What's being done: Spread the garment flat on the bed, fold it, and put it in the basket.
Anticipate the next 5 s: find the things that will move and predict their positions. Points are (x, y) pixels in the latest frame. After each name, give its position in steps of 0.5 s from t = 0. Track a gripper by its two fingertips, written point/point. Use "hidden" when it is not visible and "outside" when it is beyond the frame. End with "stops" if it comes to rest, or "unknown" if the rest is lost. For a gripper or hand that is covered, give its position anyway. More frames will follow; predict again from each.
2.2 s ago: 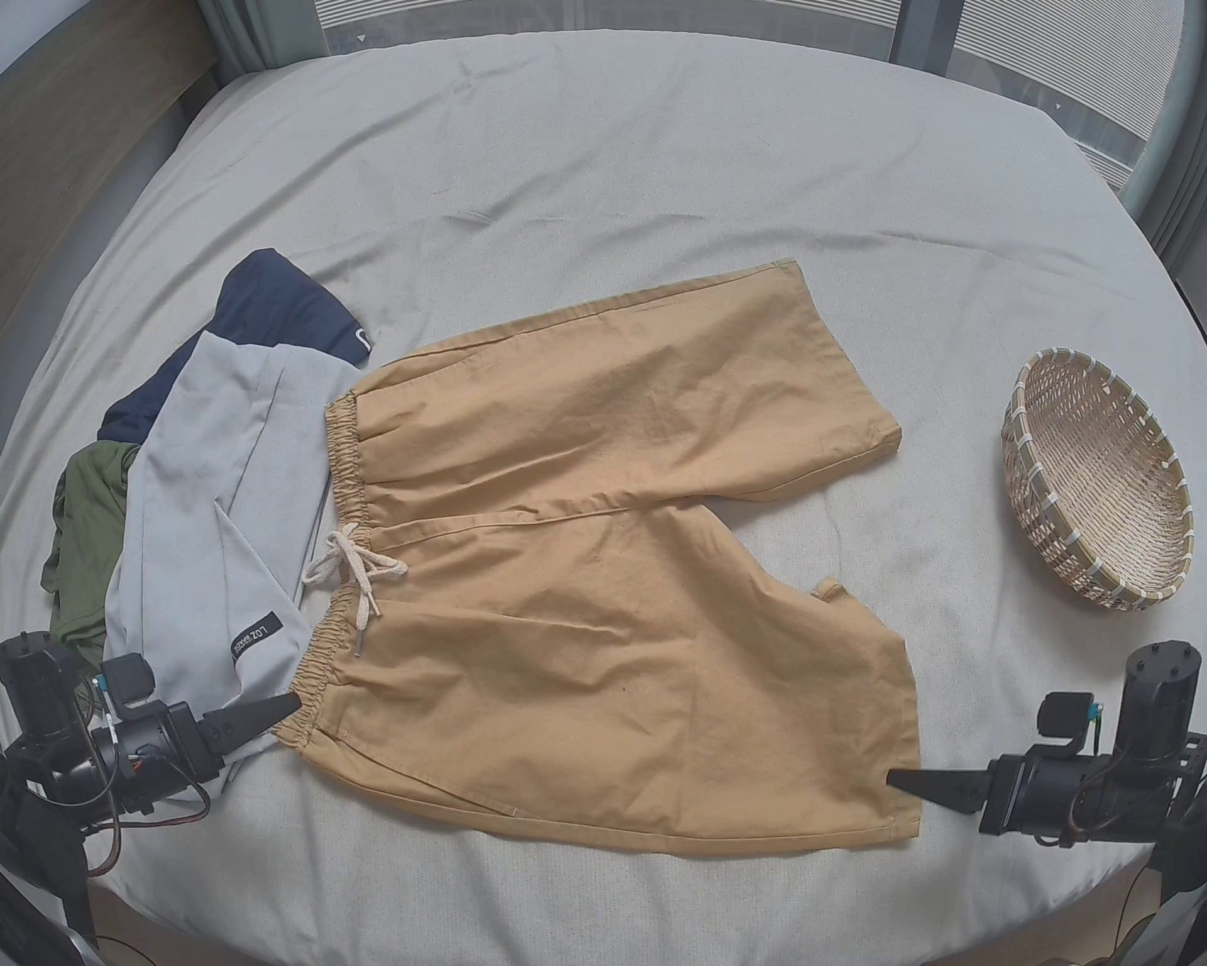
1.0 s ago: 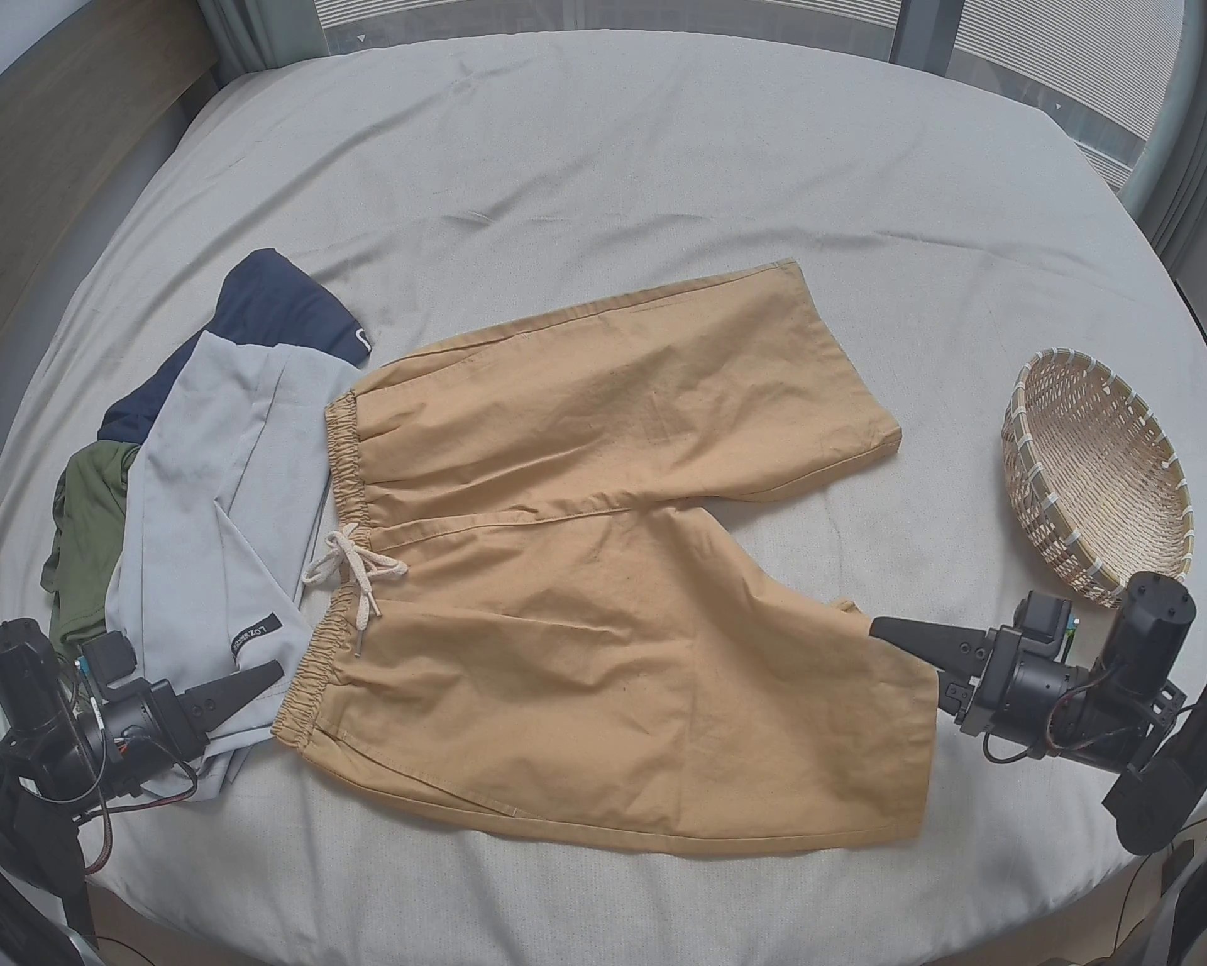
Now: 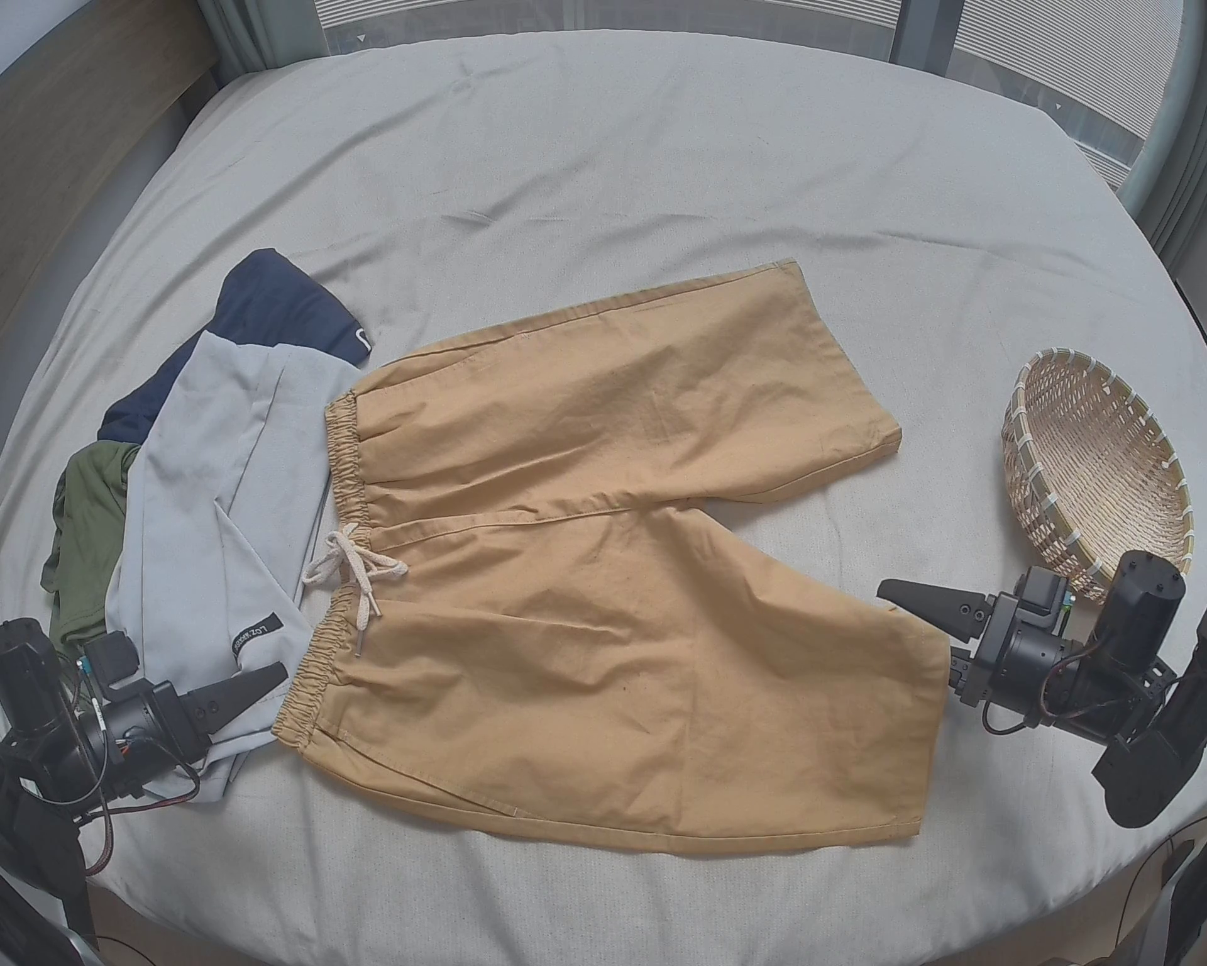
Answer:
robot's left gripper: (247, 680)/(279, 671) (244, 676)/(275, 668) (241, 674)/(272, 666) (240, 673)/(271, 666) (241, 673)/(272, 666) (250, 678)/(282, 673) (291, 728)/(325, 725) (301, 734)/(335, 730) (320, 737)/(322, 737) stops
robot's right gripper: (883, 587)/(890, 633) (894, 517)/(888, 579) (951, 465)/(933, 535) (917, 541)/(917, 566) (932, 526)/(932, 528) (925, 503)/(928, 536) (964, 502)/(964, 563) (983, 531)/(980, 588) (949, 625)/(958, 665) (893, 734)/(924, 757) (874, 777)/(906, 792)

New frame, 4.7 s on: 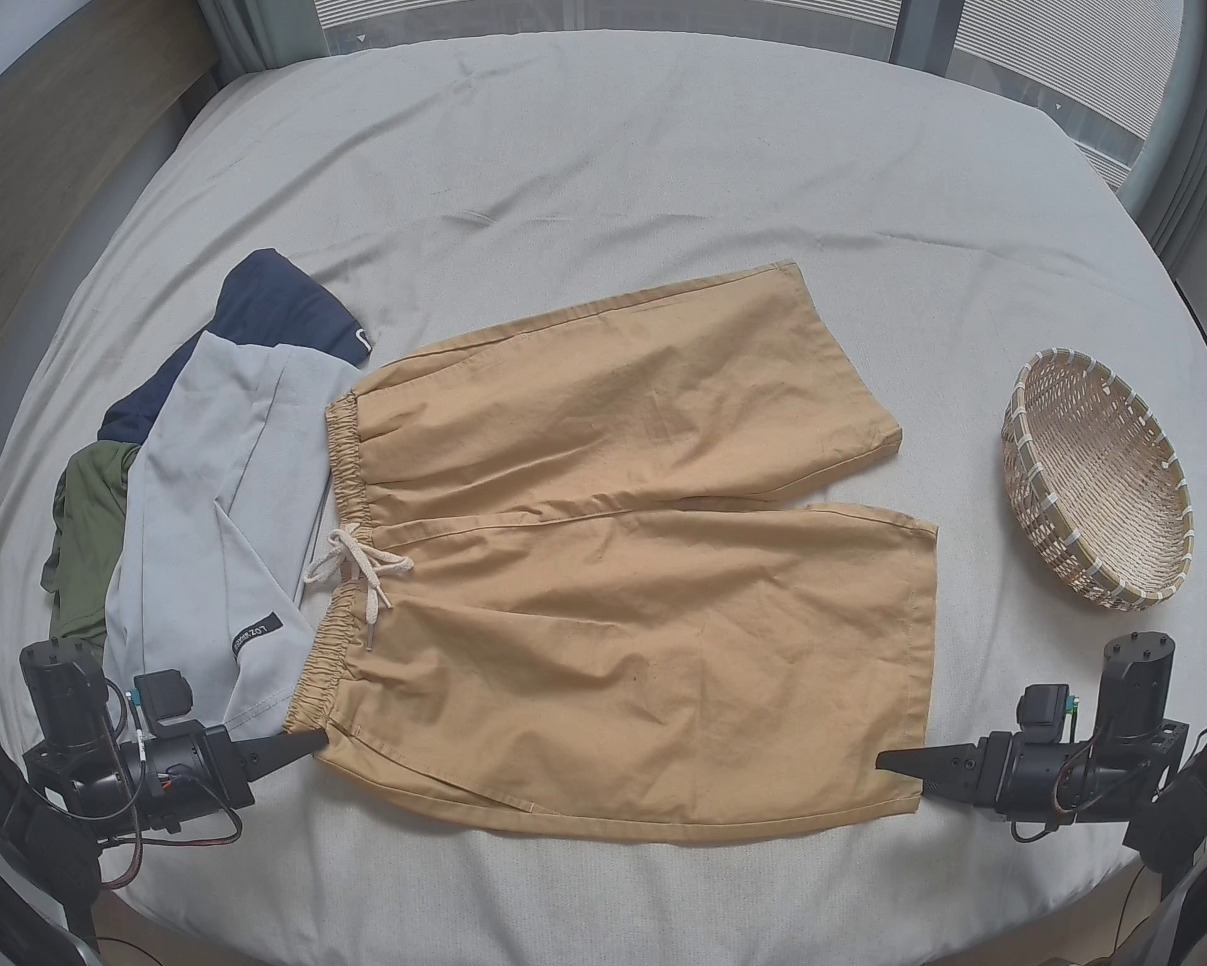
tan drawstring shorts: (622, 560) (624, 569) (626, 578) (627, 610) (622, 617) (613, 531) (614, 486) (610, 482) (608, 477) (604, 475) (594, 483)
robot's left gripper: (319, 735)/(321, 735) (319, 735)/(321, 735) (319, 746)/(322, 746) (333, 860)/(336, 859) (324, 852)/(327, 853) (271, 657)/(272, 657) (254, 573)/(256, 572) (270, 556)/(272, 554) (283, 533)/(285, 531) (279, 518)/(282, 515) (286, 532)/(289, 529)
robot's right gripper: (880, 762)/(914, 783) (890, 786)/(896, 789) (908, 804)/(910, 805) (926, 849)/(928, 849) (957, 808)/(959, 808) (1057, 480)/(1057, 483) (1024, 277)/(1024, 282) (974, 296)/(975, 300) (938, 263)/(939, 267) (878, 241)/(880, 245) (822, 258)/(827, 267)

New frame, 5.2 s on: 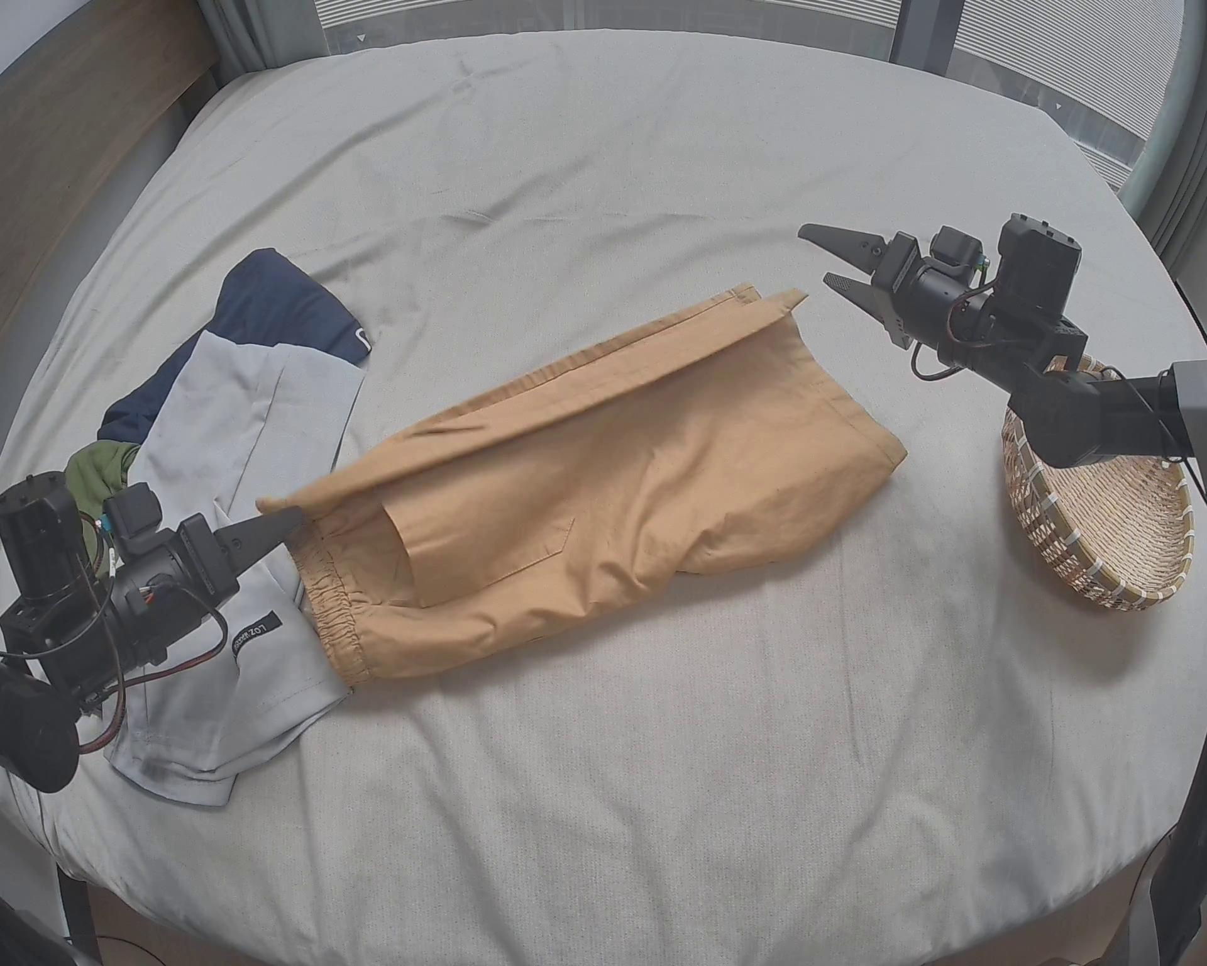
tan drawstring shorts: (590, 487) (588, 481) (588, 481) (588, 481) (588, 481) (588, 478) (623, 492) (665, 514) (696, 540) (724, 568) (736, 579)
robot's left gripper: (275, 533)/(298, 511) (266, 561)/(312, 516) (300, 604)/(333, 551) (274, 620)/(295, 574) (267, 629)/(286, 587) (268, 622)/(287, 578) (272, 629)/(293, 585) (303, 652)/(336, 614) (351, 680)/(400, 645) (401, 669)/(451, 640) (427, 696)/(481, 671)
robot's right gripper: (802, 228)/(829, 277) (834, 297)/(865, 360) (894, 459)/(921, 520) (866, 470)/(897, 525) (793, 450)/(831, 501) (768, 405)/(796, 448) (833, 450)/(836, 456) (902, 482)/(906, 487) (925, 567)/(929, 572) (954, 600)/(975, 617) (967, 606)/(1003, 636)

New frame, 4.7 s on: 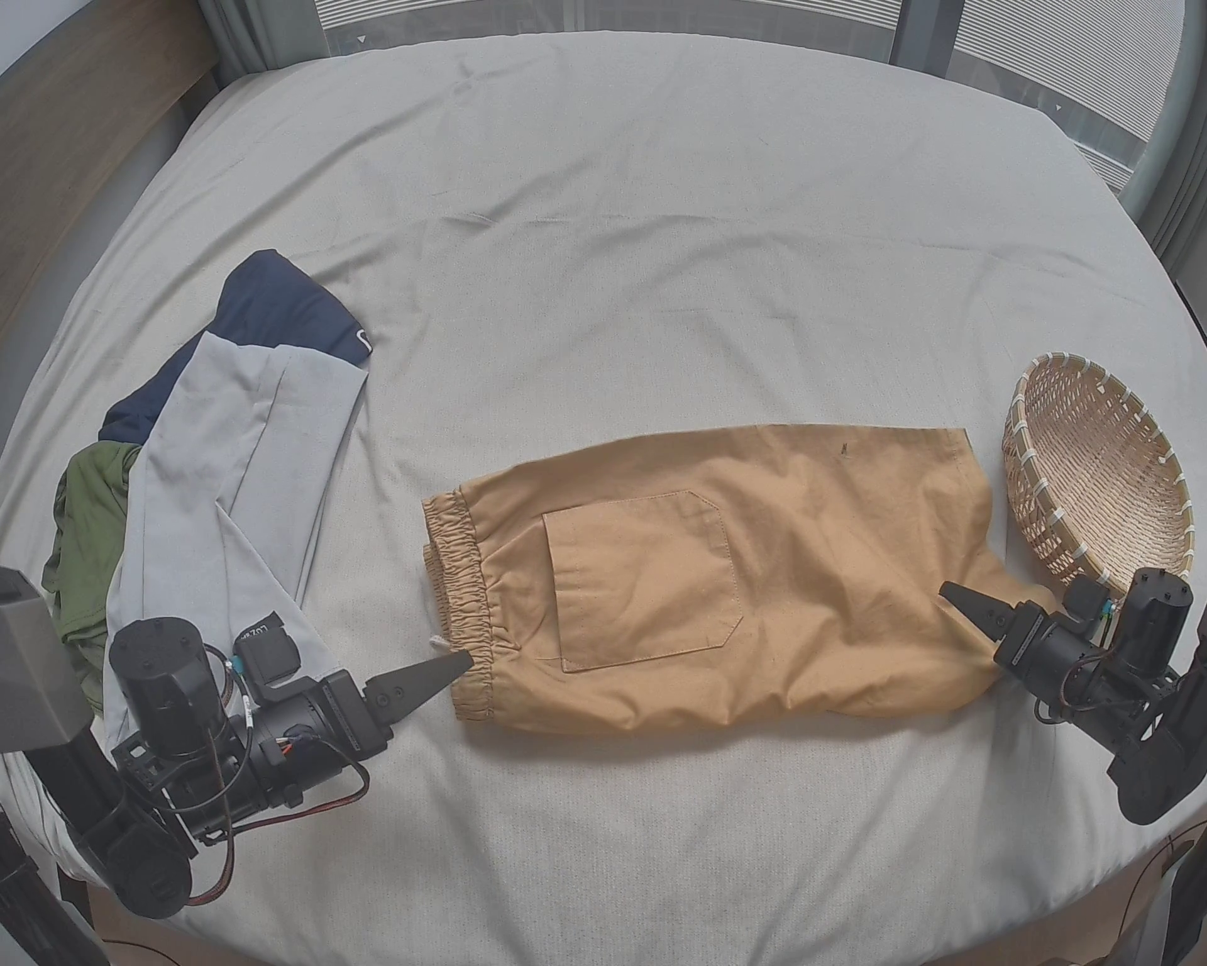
tan drawstring shorts: (736, 579) (736, 579) (736, 579) (736, 579) (716, 581) (632, 585) (569, 586) (600, 577) (650, 569) (688, 575) (702, 585)
robot's left gripper: (415, 688)/(467, 661) (440, 691)/(495, 666) (466, 654)/(521, 628) (495, 622)/(552, 595) (501, 607)/(509, 601) (335, 591)/(340, 583) (290, 571)/(295, 563) (421, 506)/(426, 499) (584, 465)/(593, 458) (690, 493)/(701, 488) (746, 540)/(758, 536)
robot's right gripper: (950, 593)/(987, 624) (995, 583)/(1025, 617) (1062, 557)/(1080, 597) (1128, 571)/(1128, 607) (1147, 577)/(1141, 609) (1139, 587)/(1133, 621) (1132, 597)/(1125, 631) (1131, 602)/(1122, 637) (1132, 604)/(1122, 638) (1136, 604)/(1121, 639) (1142, 609)/(1123, 641)

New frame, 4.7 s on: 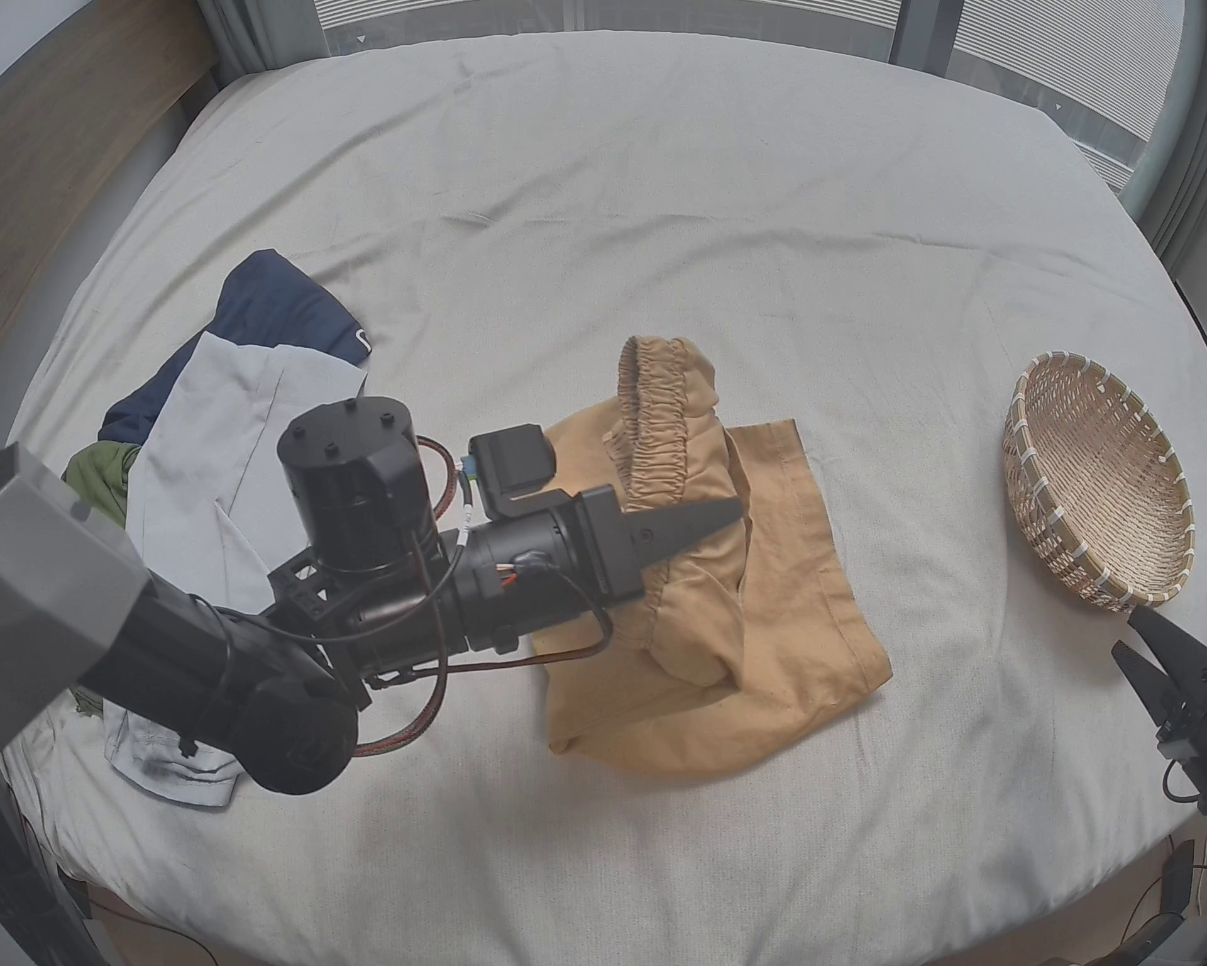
tan drawstring shorts: (700, 579) (703, 589) (707, 598) (707, 598) (707, 598) (707, 598) (707, 598) (705, 597) (715, 608) (753, 628) (796, 636)
robot's left gripper: (728, 513)/(740, 509) (749, 541)/(766, 537) (720, 563)/(804, 551) (558, 573)/(631, 552) (382, 640)/(425, 616) (320, 653)/(346, 634) (302, 661)/(324, 645) (288, 663)/(305, 650) (278, 666)/(293, 649) stops
robot's right gripper: (1140, 608)/(1122, 641) (1142, 609)/(1123, 641) (1114, 647)/(1098, 680) (1055, 703)/(1041, 736) (957, 641)/(971, 692) (870, 636)/(900, 684) (829, 644)/(865, 687) (795, 617)/(829, 657) (803, 633)/(813, 644) (903, 659)/(911, 670) (917, 621)/(925, 629)

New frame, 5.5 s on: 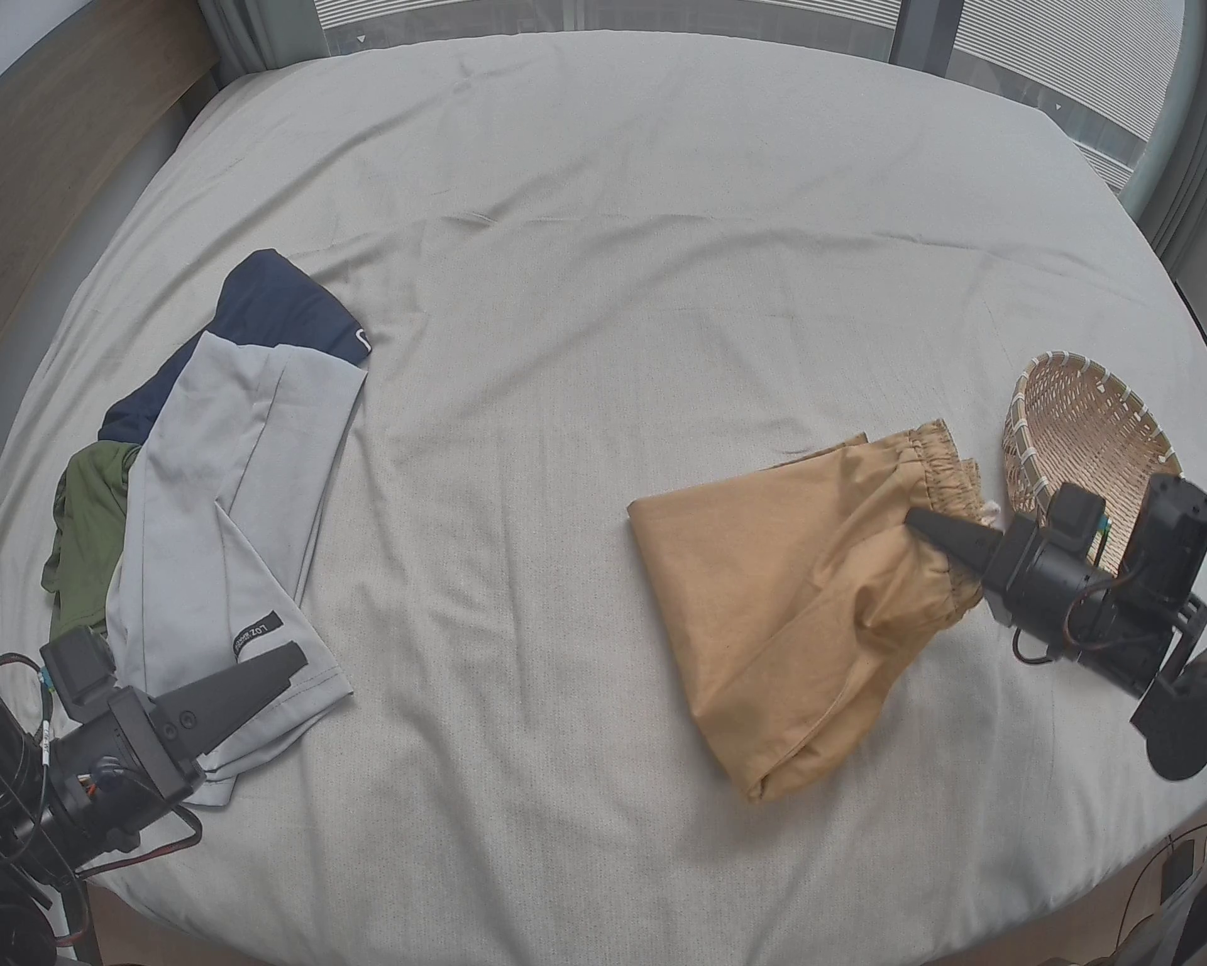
tan drawstring shorts: (803, 594) (905, 358) (1008, 283) (1066, 297) (1095, 371) (1112, 432) (1109, 461) (1107, 474) (1108, 484) stops
robot's left gripper: (282, 676)/(295, 657) (284, 685)/(298, 668) (286, 692)/(301, 676) (287, 694)/(303, 677) (291, 700)/(307, 686) (292, 704)/(307, 692) (292, 706)/(307, 696) (292, 706)/(307, 696) (286, 726)/(267, 743) (207, 810)/(150, 869) (100, 806)/(141, 911)
robot's right gripper: (914, 506)/(922, 519) (988, 227)/(995, 253) (1092, 139)/(1100, 165) (1148, 213)/(1158, 235) (1183, 320)/(1192, 339) (1186, 411)/(1194, 426) (1165, 450)/(1189, 501) (1195, 408)/outside (1103, 510)/(1118, 526) (1137, 804)/(1140, 728) (1138, 805)/(1197, 748)

